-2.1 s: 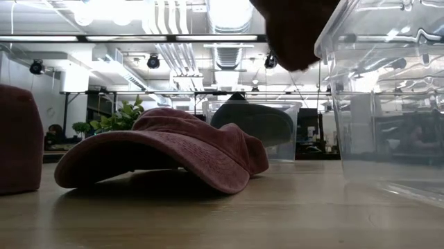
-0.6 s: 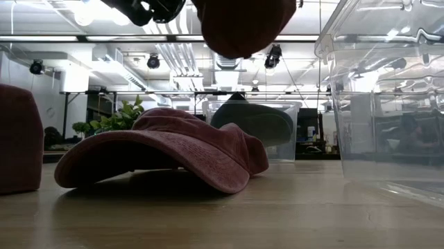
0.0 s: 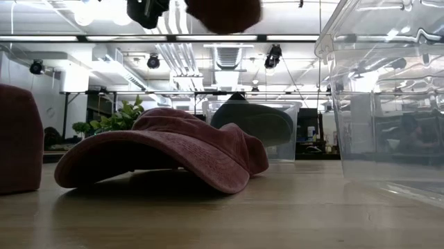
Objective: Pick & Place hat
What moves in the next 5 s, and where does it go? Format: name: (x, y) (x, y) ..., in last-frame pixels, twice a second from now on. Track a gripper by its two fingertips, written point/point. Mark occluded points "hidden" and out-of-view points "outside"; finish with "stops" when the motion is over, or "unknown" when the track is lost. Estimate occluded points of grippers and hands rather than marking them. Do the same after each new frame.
maroon baseball cap: (223, 10) (190, 6) hidden hidden hidden hidden hidden hidden hidden hidden (420, 45)

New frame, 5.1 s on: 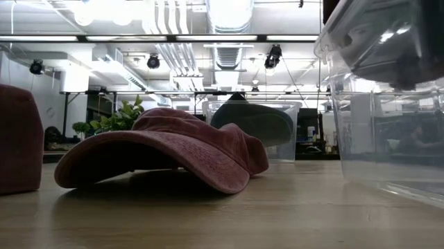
maroon baseball cap: (420, 45) (423, 115) (425, 149) (426, 152) stops
maroon baseball cap: (166, 150) (166, 150) (166, 150) (166, 150) (166, 150) (166, 150) (166, 150) (171, 150) (175, 151) (182, 150) (196, 149)
black robot gripper: outside outside outside outside outside outside (106, 36)/(36, 7) (103, 86)/(57, 42) (100, 136)/(77, 76) (106, 168)/(98, 95) (151, 124)/(118, 51)

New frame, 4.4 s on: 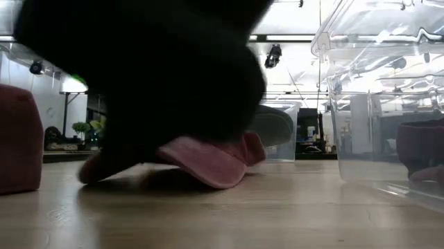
maroon baseball cap: (179, 151) (193, 149) (202, 148) (202, 148) (202, 148) (203, 147) (202, 143) (201, 136) (186, 49) hidden hidden
black robot gripper: (97, 176)/(94, 104) (142, 133)/(114, 60) outside outside (141, 76)/(121, 48) (158, 143)/(153, 83) (174, 147)/(172, 97) (189, 109)/(185, 97) outside outside outside

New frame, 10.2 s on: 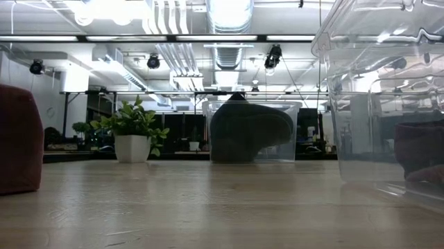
maroon baseball cap: hidden hidden (268, 2) hidden hidden hidden hidden hidden (200, 2) stops

